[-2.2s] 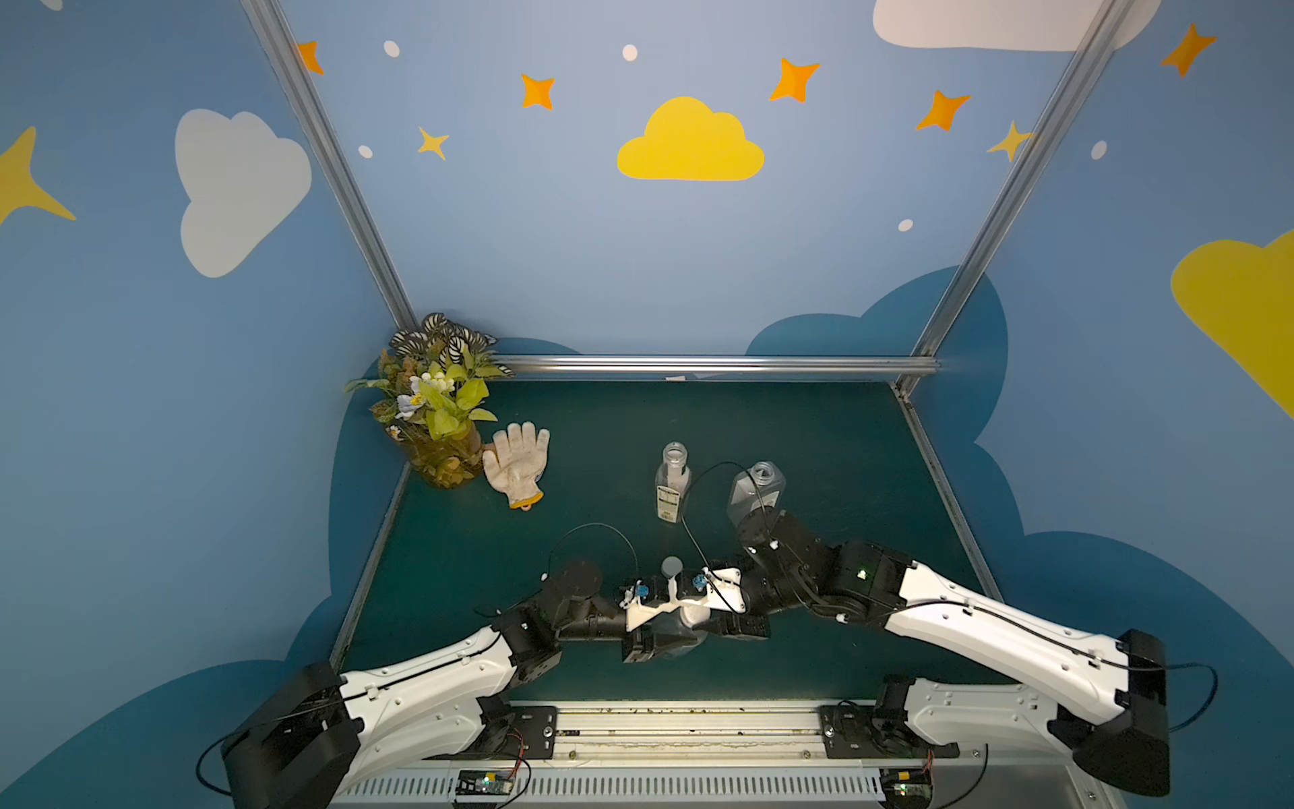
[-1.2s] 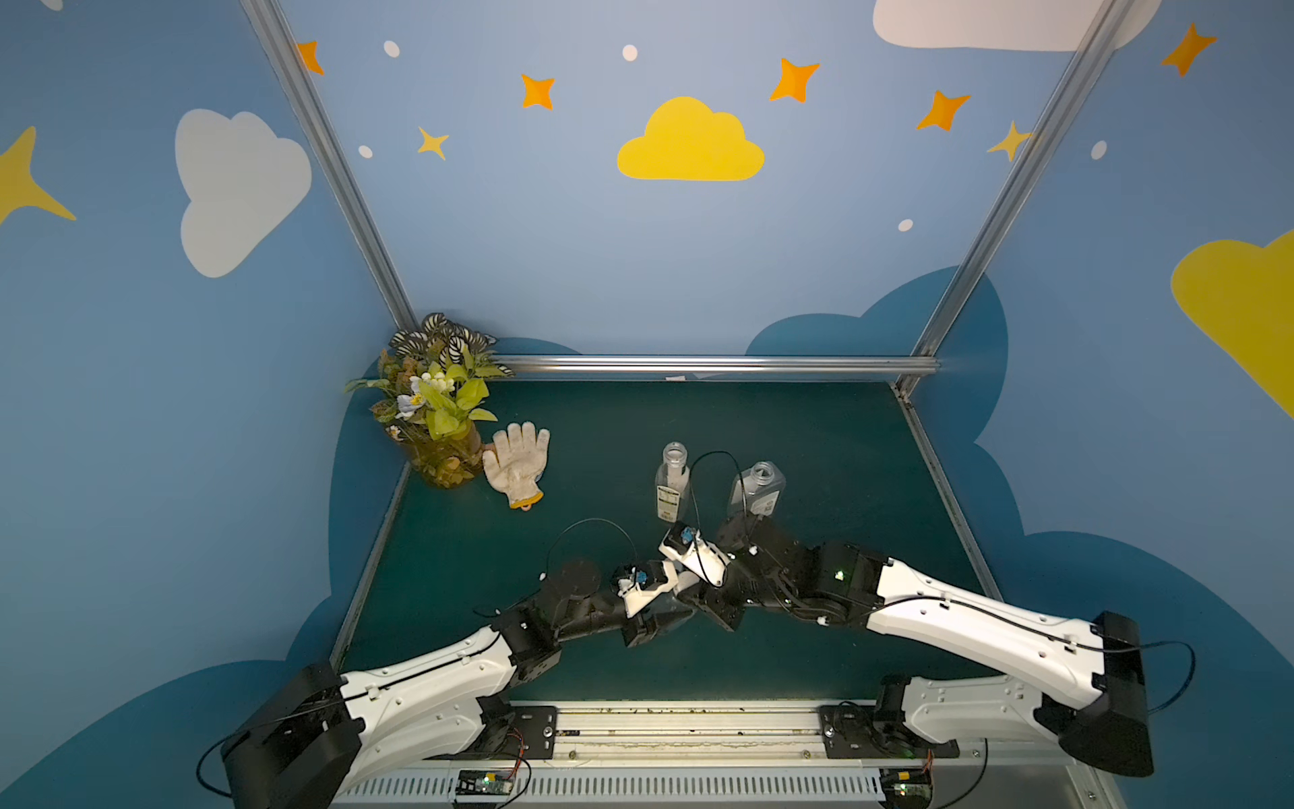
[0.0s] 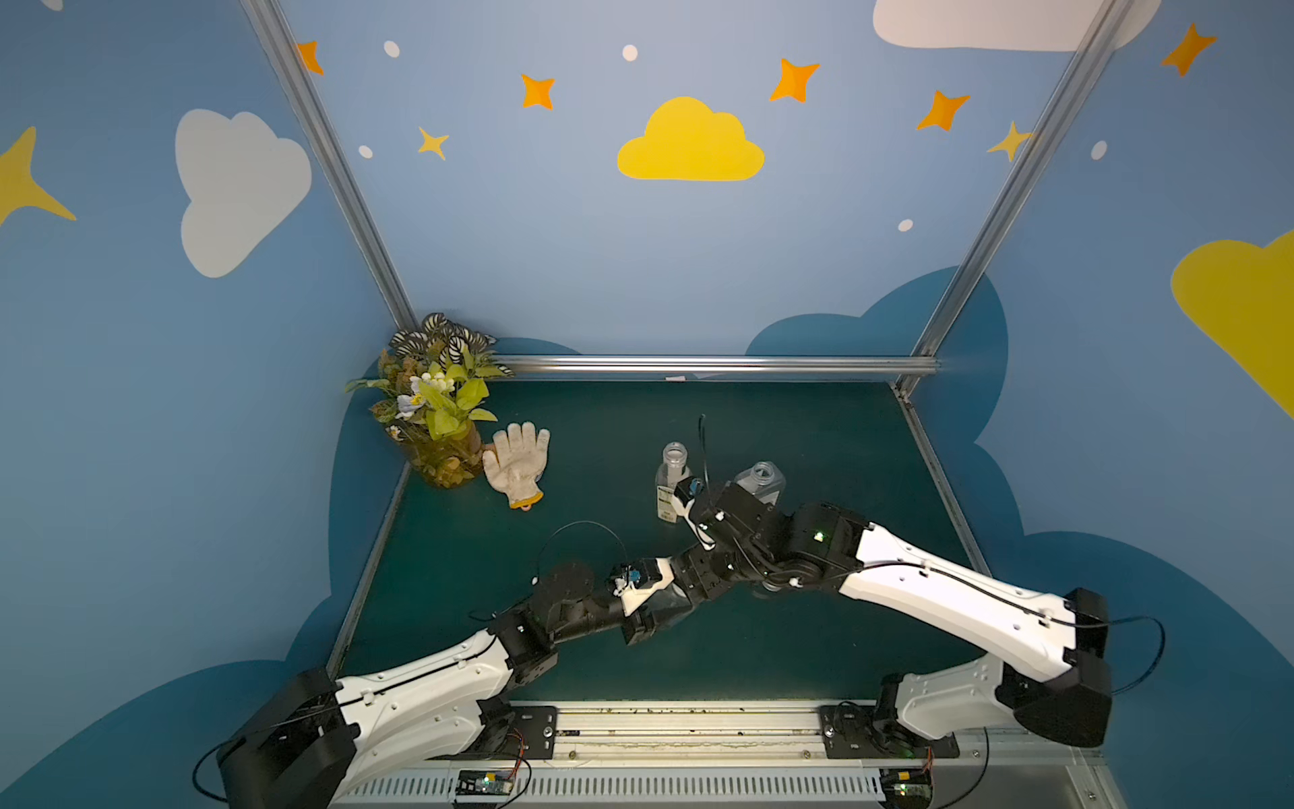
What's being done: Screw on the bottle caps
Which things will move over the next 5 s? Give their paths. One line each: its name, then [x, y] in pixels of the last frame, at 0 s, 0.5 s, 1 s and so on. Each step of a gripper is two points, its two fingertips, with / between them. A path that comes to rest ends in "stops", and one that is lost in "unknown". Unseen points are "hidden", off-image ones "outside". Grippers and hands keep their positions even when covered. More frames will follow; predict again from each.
clear round plastic bottle: [673, 603] [679, 618] [684, 634] [689, 649] [689, 648] [689, 647] [689, 646] [689, 646] [688, 643] [684, 636] [682, 632]
left gripper: [692, 605]/[673, 582] [697, 622]/[684, 597] [702, 638]/[695, 612] [708, 655]/[706, 627] [708, 654]/[706, 626] [707, 653]/[705, 625] [707, 652]/[705, 624] [706, 652]/[704, 623] [705, 649]/[702, 620] [704, 642]/[698, 614] [703, 638]/[696, 610]
right gripper: [679, 587]/[696, 582] [687, 605]/[696, 595] [694, 624]/[697, 607] [702, 643]/[698, 619] [700, 641]/[699, 616] [700, 639]/[700, 615] [700, 638]/[700, 614] [700, 637]/[700, 613] [698, 634]/[699, 610] [693, 625]/[696, 602] [688, 618]/[697, 597]

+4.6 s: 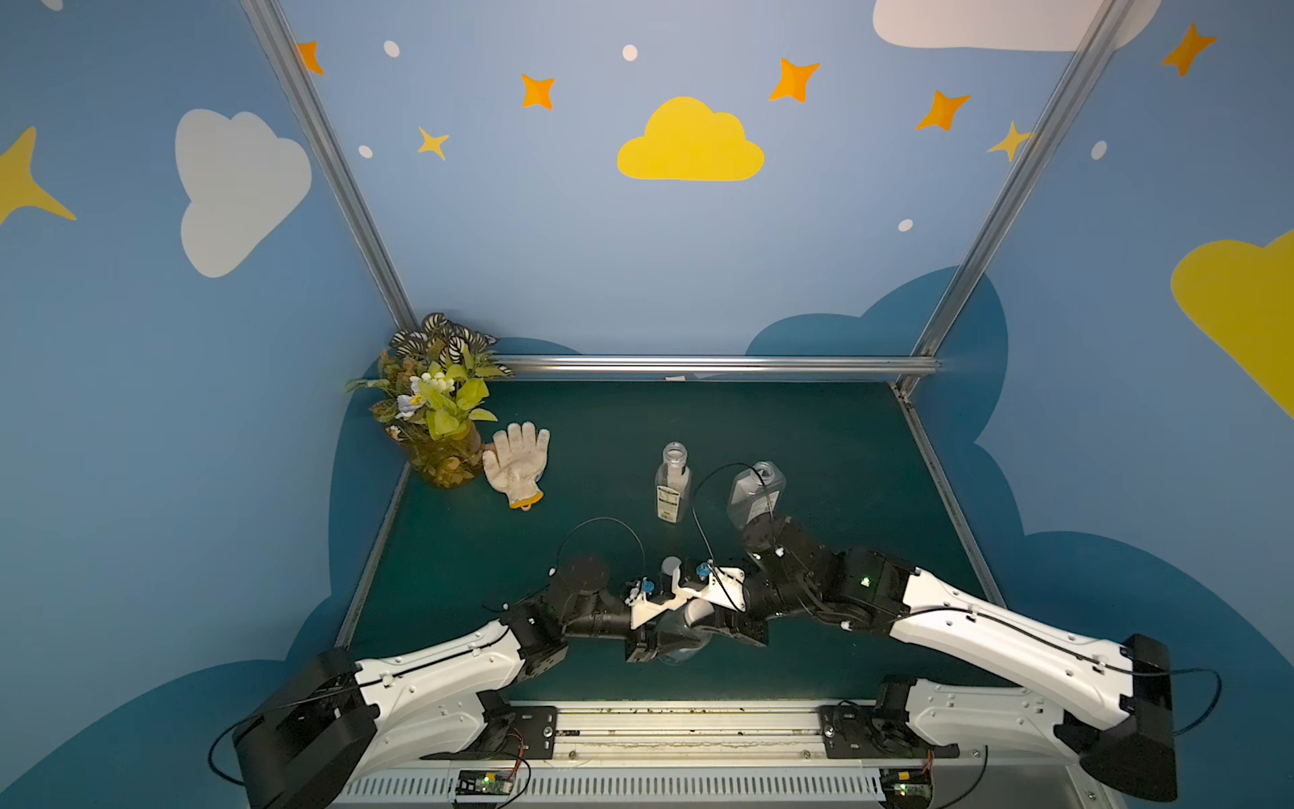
clear round plastic bottle: [683, 635] [682, 632] [682, 629] [682, 628] [677, 622] [672, 616] [655, 579] [622, 522] [594, 508] stops
white bottle cap: [698, 611] [696, 605] [696, 602] [696, 605] [691, 598] [685, 591] [681, 587] hidden hidden hidden hidden
left gripper: [704, 641]/[698, 613] [702, 637]/[695, 609] [702, 633]/[693, 607] [703, 634]/[692, 606] [698, 626]/[686, 601] [694, 619]/[679, 596] [668, 595]/[638, 564] [624, 557]/[573, 522] [601, 540]/[550, 524] [604, 540]/[555, 521] [608, 540]/[559, 518]
right gripper: [692, 623]/[696, 601] [687, 617]/[698, 596] [687, 618]/[701, 591] [699, 634]/[704, 586] [689, 621]/[695, 583] [678, 608]/[687, 580] [653, 569]/[664, 551] [613, 515]/[628, 504] [584, 500]/[601, 489] stops

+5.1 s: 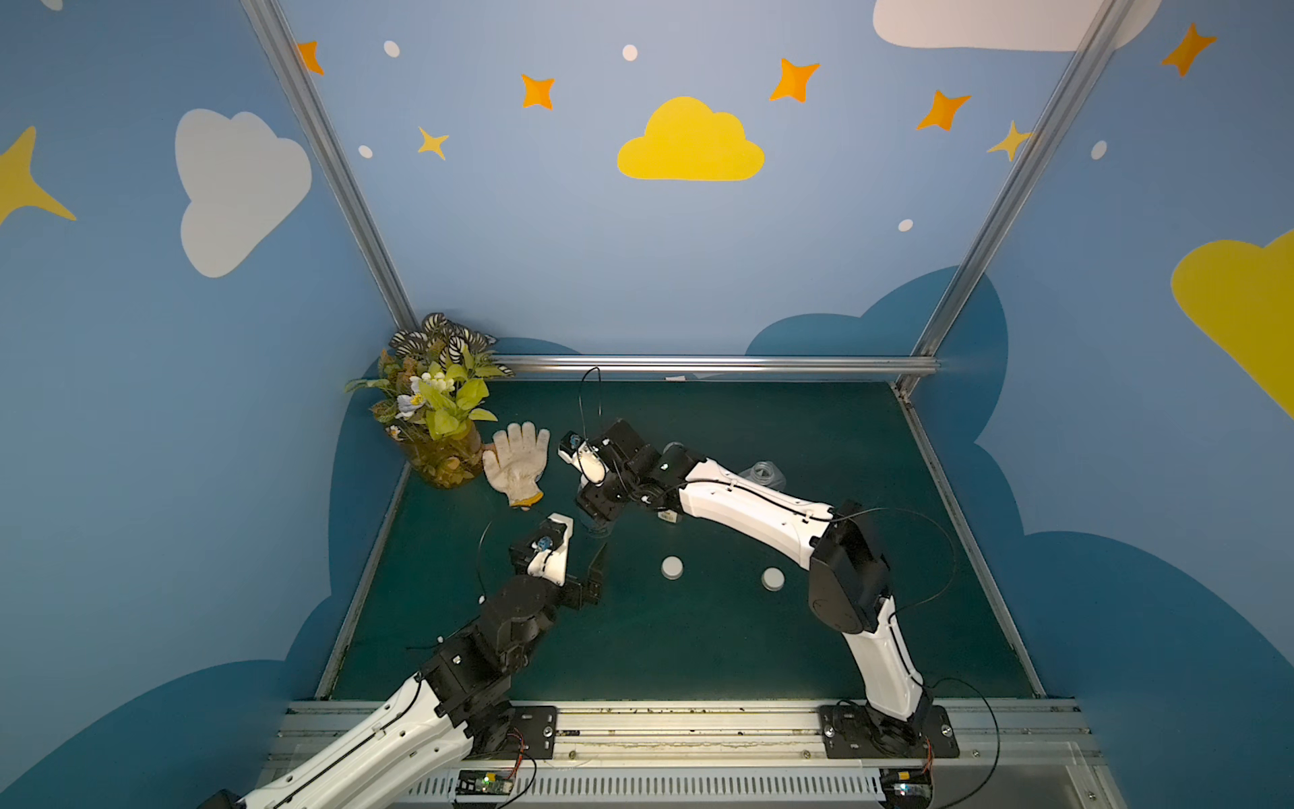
slim clear bottle with label: [673, 483] [673, 483] [673, 483] [673, 483] [673, 483] [673, 483] [676, 485] [687, 496] [688, 540] [669, 542] [657, 552]
left gripper: [609, 540]/[560, 518] [611, 546]/[564, 518] [617, 546]/[578, 516] [624, 551]/[588, 520] [629, 554]/[594, 522] [629, 553]/[594, 522] [635, 552]/[599, 522] [649, 555]/[609, 524] [656, 553]/[611, 525] [648, 546]/[603, 521] [640, 546]/[596, 520]
right gripper: [580, 502]/[605, 491] [572, 491]/[609, 481] [607, 453]/[633, 469] [637, 449]/[664, 462] [655, 451]/[684, 460] [658, 464]/[684, 466] [664, 471]/[685, 469] [681, 477]/[699, 480] [685, 515]/[701, 523] [662, 523]/[680, 531] [648, 538]/[667, 544]

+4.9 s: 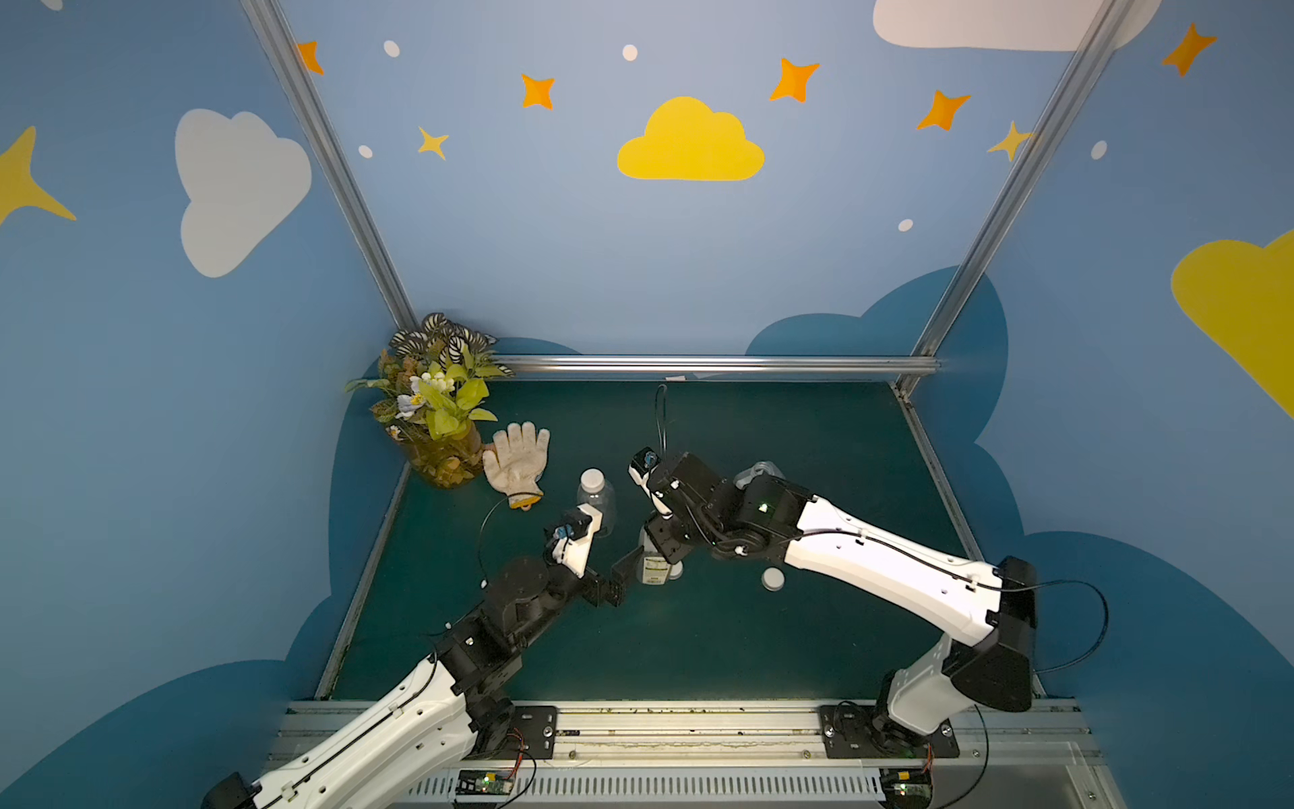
slim clear bottle with label: [657, 548] [656, 567] [655, 587] [655, 591] [655, 591] [655, 591] [655, 591] [644, 579] [607, 568] [596, 565] [595, 564]
left gripper: [641, 546]/[596, 520] [638, 545]/[594, 520] [635, 544]/[591, 520] [632, 544]/[587, 518] [658, 580]/[625, 527] [669, 585]/[641, 536] [674, 579]/[649, 544] [659, 564]/[633, 543] [618, 549]/[593, 536] [606, 545]/[582, 534] [605, 544]/[581, 534]
right gripper: [649, 534]/[667, 540] [645, 552]/[665, 557] [642, 571]/[664, 575] [634, 566]/[666, 578] [688, 542]/[713, 569] [704, 541]/[725, 571] [707, 547]/[727, 577] [701, 548]/[720, 578] [664, 556]/[682, 582] [652, 562]/[671, 585] [650, 564]/[670, 586]

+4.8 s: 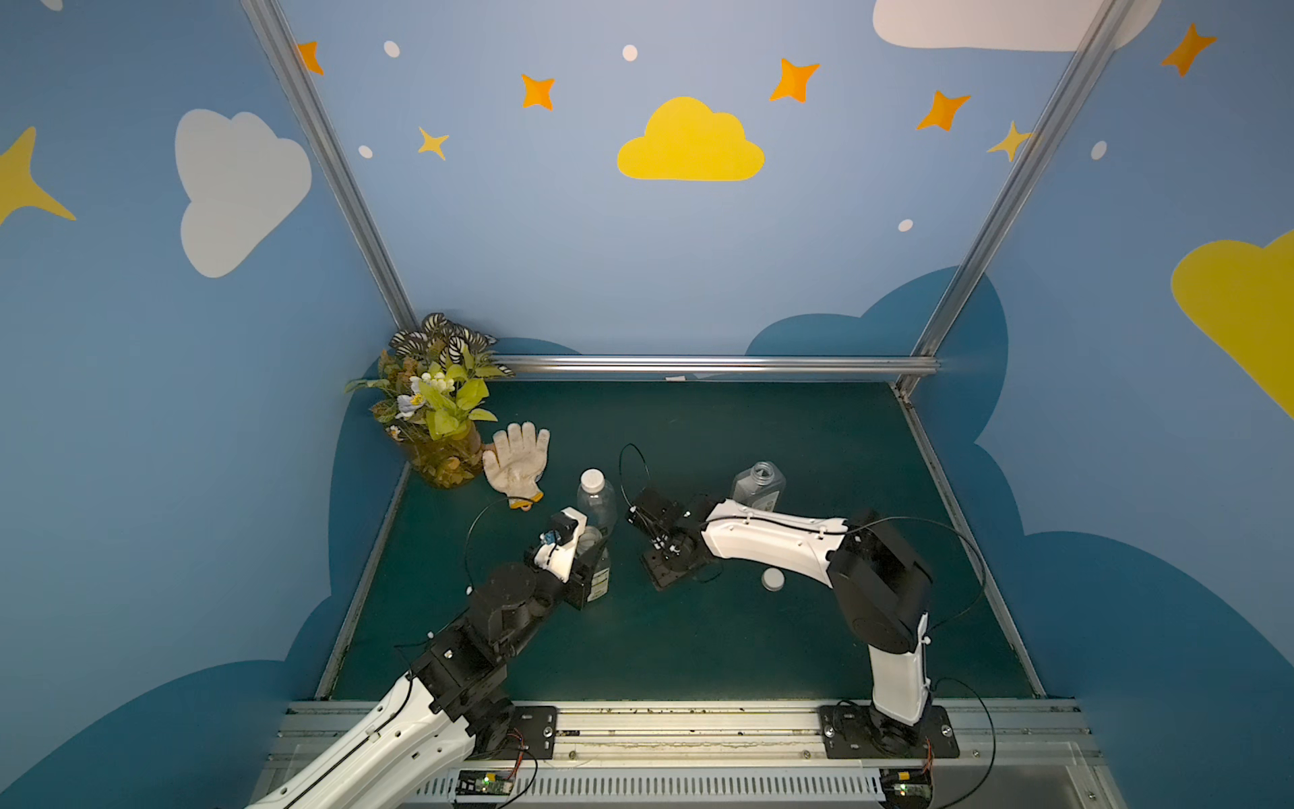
slim clear bottle with label: [594, 564] [596, 564] [596, 564] [597, 564] [600, 564] [616, 569] [651, 581] [673, 589] stops
left gripper: [605, 544]/[580, 534] [606, 544]/[582, 534] [607, 544]/[582, 534] [607, 544]/[582, 534] [611, 544]/[585, 534] [629, 550]/[603, 538] [664, 564]/[641, 548] [688, 574]/[666, 556] [693, 580]/[671, 560] [695, 589]/[675, 565] [690, 597]/[672, 569]
right gripper: [649, 564]/[669, 587] [652, 563]/[671, 584] [655, 562]/[672, 580] [658, 562]/[674, 576] [659, 562]/[675, 574] [670, 558]/[686, 571] [697, 547]/[714, 563] [716, 542]/[732, 560] stops

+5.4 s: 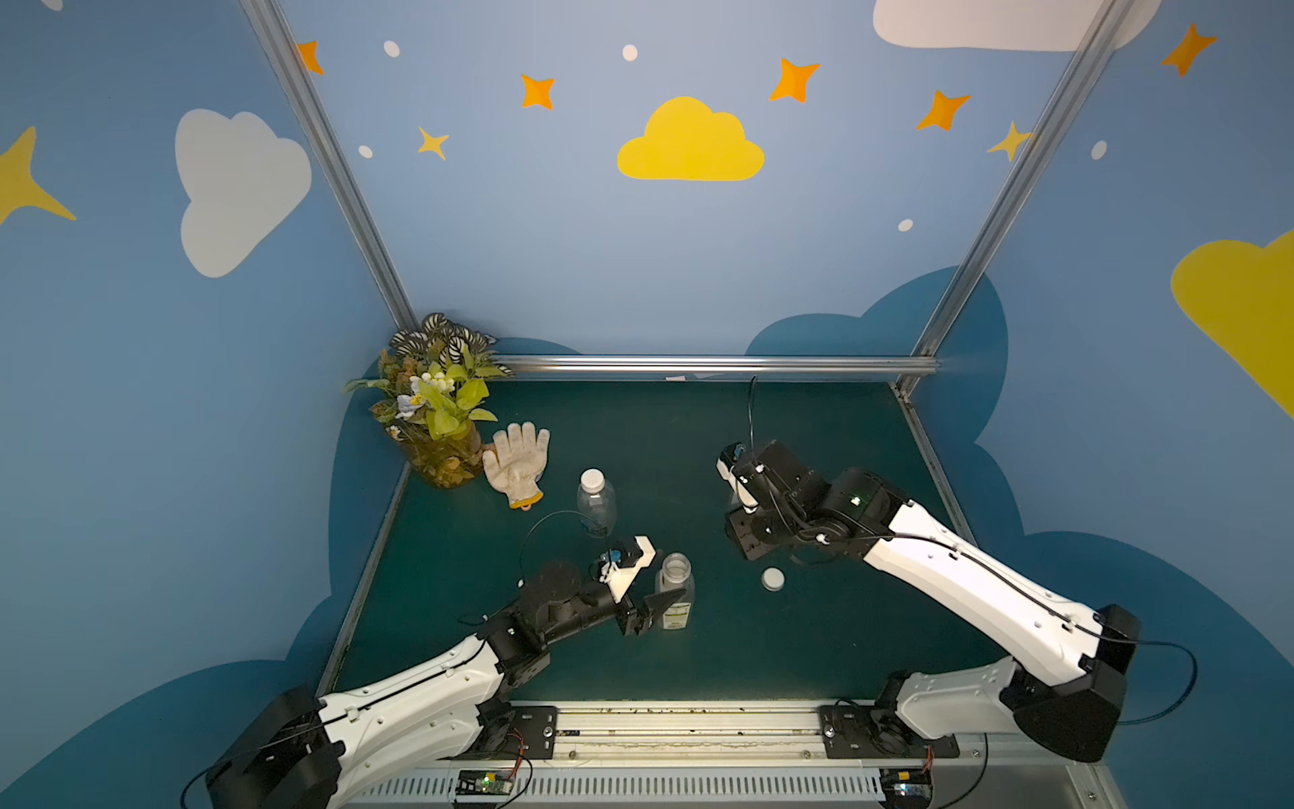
right gripper: [730, 534]/[746, 554] [720, 532]/[736, 552] [704, 535]/[720, 555] [672, 549]/[689, 567] [668, 555]/[685, 570] [664, 560]/[682, 572] [661, 564]/[679, 574] [660, 563]/[680, 574] [660, 563]/[681, 574] [661, 560]/[683, 573] [668, 547]/[690, 567]

